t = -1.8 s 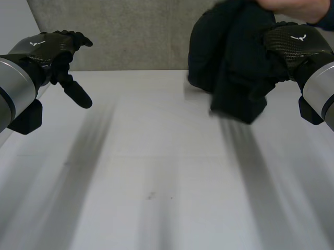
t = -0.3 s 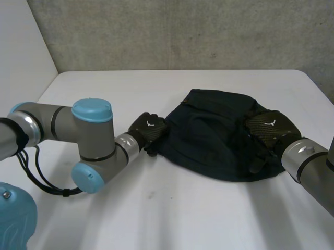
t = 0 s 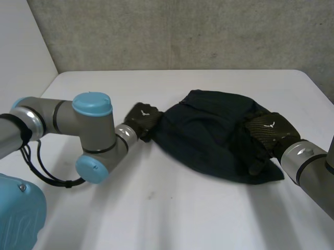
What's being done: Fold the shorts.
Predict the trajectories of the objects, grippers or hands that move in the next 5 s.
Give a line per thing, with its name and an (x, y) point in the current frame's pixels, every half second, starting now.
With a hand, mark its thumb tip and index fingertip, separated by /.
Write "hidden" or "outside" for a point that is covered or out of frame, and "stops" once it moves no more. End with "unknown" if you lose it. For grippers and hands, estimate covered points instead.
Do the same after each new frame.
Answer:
dark shorts: (213, 136) (147, 130) (154, 160) (153, 159) (152, 159) (153, 148) (152, 100) (175, 121) (178, 136) (178, 136) (177, 138)
left gloved robot hand: (149, 139)/(162, 119) (169, 93)/(179, 73) (218, 164)/(243, 127) (163, 195)/(180, 161) (109, 226)/(118, 195) (99, 172)/(109, 146) (25, 41)/(30, 28) (105, 54)/(109, 34) (128, 92)/(134, 45) (131, 182)/(138, 151) (119, 182)/(128, 150)
right gloved robot hand: (254, 172)/(238, 126) (257, 163)/(247, 115) (275, 152)/(269, 103) (252, 161)/(242, 127) (228, 171)/(214, 150) (227, 168)/(215, 147) (278, 50)/(271, 35) (246, 60)/(239, 48) (236, 104)/(224, 61) (234, 189)/(225, 155) (237, 183)/(228, 152)

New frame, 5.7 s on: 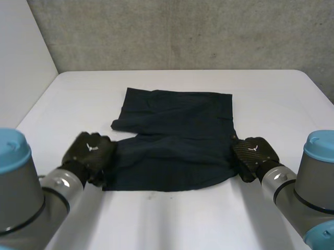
dark shorts: (174, 141) (174, 141) (174, 140) (175, 139) (175, 180) (180, 164) (181, 152) (182, 147) (192, 150) (218, 156) (169, 167)
left gloved robot hand: (103, 183)/(115, 148) (110, 192)/(123, 164) (109, 181)/(121, 153) (106, 168)/(116, 145) (82, 229)/(99, 197) (102, 158)/(111, 137) (122, 129)/(130, 104) (128, 135)/(137, 104) (118, 160)/(128, 121) (106, 142)/(117, 98) (121, 129)/(130, 84)
right gloved robot hand: (242, 174)/(233, 147) (242, 177)/(233, 150) (241, 177)/(232, 151) (242, 178)/(233, 151) (262, 215)/(244, 188) (250, 161)/(238, 139) (244, 132)/(232, 105) (247, 139)/(238, 103) (260, 171)/(252, 140) (293, 147)/(279, 124) (146, 198)/(140, 169)

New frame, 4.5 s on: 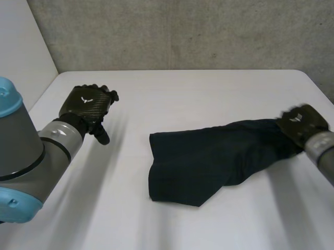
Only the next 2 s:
dark shorts: (218, 156) (169, 167) (173, 167) stops
left gloved robot hand: (106, 142)/(117, 98) (121, 129)/(130, 84) (142, 166)/(148, 117) (142, 161)/(149, 115) (142, 157)/(150, 113)
right gloved robot hand: (293, 147)/(279, 124) (146, 198)/(140, 169) (200, 155)/(182, 110) (202, 152)/(183, 108) (204, 150)/(184, 106)

